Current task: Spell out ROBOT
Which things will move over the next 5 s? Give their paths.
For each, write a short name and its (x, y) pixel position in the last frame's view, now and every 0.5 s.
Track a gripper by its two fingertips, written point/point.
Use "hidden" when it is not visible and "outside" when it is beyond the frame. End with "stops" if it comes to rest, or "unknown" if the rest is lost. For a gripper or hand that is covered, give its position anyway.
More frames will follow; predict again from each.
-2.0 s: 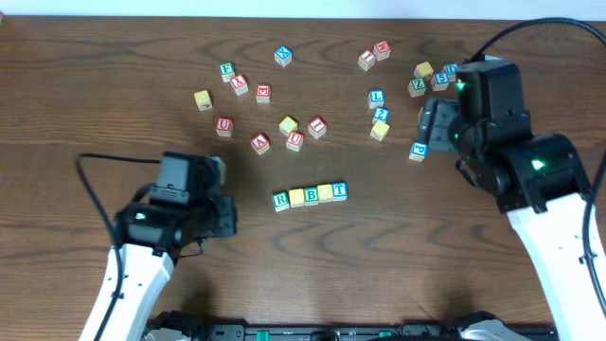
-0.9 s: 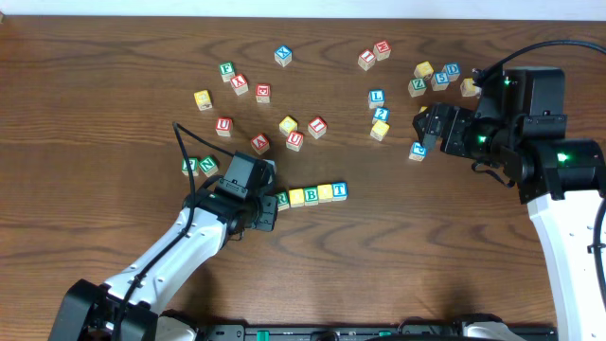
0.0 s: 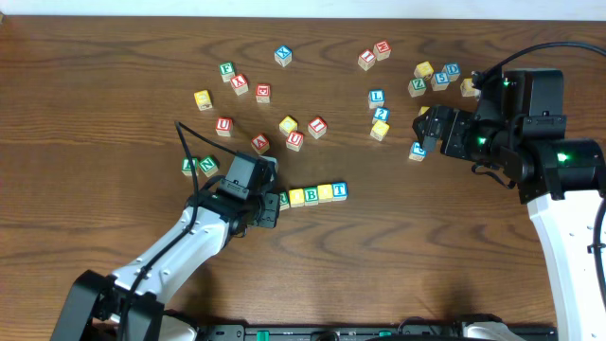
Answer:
robot's left gripper: (268, 204)/(269, 204) (268, 201)/(269, 202) (270, 200)/(272, 201) (271, 198)/(273, 199) (267, 210)/(268, 210) (278, 219)/(279, 219) (279, 211)/(280, 212) (280, 209)/(281, 210) (288, 211)/(289, 211) stops

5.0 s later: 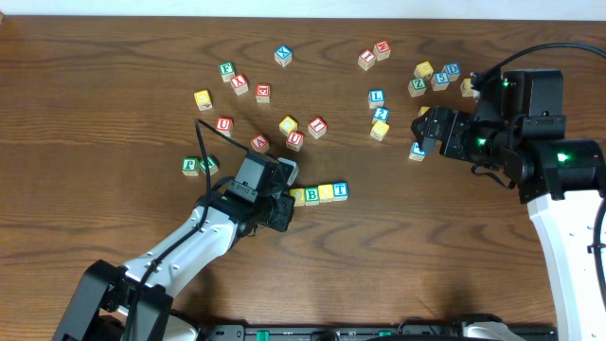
robot's left gripper: (288, 206)/(289, 207) (294, 206)/(296, 207) (259, 194)/(260, 194) (262, 202)/(264, 202) (270, 202)/(271, 202) (271, 202)/(272, 202) (271, 201)/(273, 202) (271, 201)/(273, 202) (272, 201)/(273, 202) (253, 194)/(256, 195) (223, 180)/(255, 184)
robot's right gripper: (414, 125)/(460, 136) (414, 125)/(460, 136) (414, 125)/(460, 137) (414, 126)/(460, 137) (414, 125)/(460, 137) (414, 127)/(460, 138) (414, 127)/(460, 139) (414, 127)/(460, 139) (414, 127)/(460, 139) (418, 140)/(466, 150) (435, 145)/(435, 145)

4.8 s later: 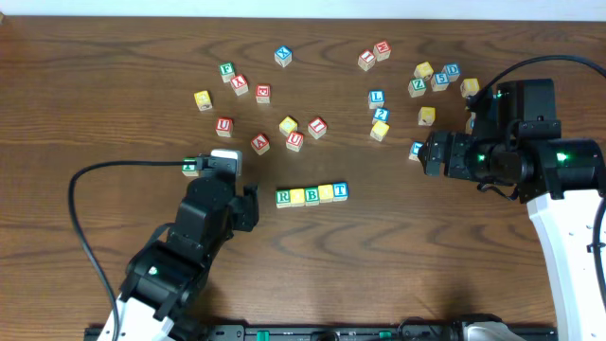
robot's left gripper: (225, 177)/(256, 181) (221, 177)/(257, 181) (216, 177)/(253, 180) (216, 178)/(253, 181) (218, 177)/(255, 181) (218, 176)/(255, 180) (218, 176)/(255, 180) (218, 176)/(255, 180) (213, 174)/(254, 178) (207, 173)/(258, 177) (204, 188)/(254, 193)
robot's right gripper: (422, 153)/(469, 160) (352, 153)/(352, 153) (329, 168)/(329, 168) (329, 170)/(329, 170) (320, 182)/(320, 182) (334, 175)/(334, 175) (336, 179)/(336, 179) (337, 175)/(337, 175) (378, 148)/(421, 148) (395, 151)/(450, 152) (395, 151)/(450, 152)

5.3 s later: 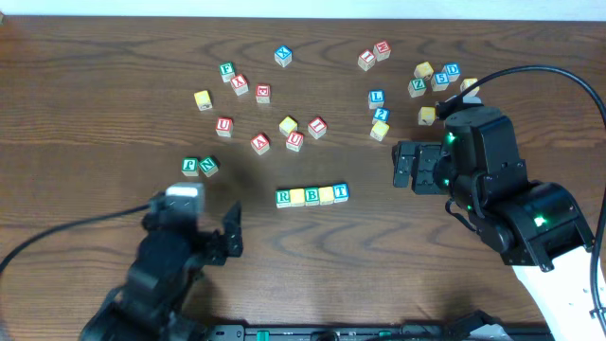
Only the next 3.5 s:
robot's left gripper: (187, 199)/(239, 203) (153, 175)/(202, 180) (176, 195)/(219, 193) stops
robot's right gripper: (395, 151)/(450, 152) (395, 151)/(450, 152) (395, 151)/(450, 152) (395, 150)/(451, 152) (392, 197)/(442, 175) (409, 206)/(458, 188) stops

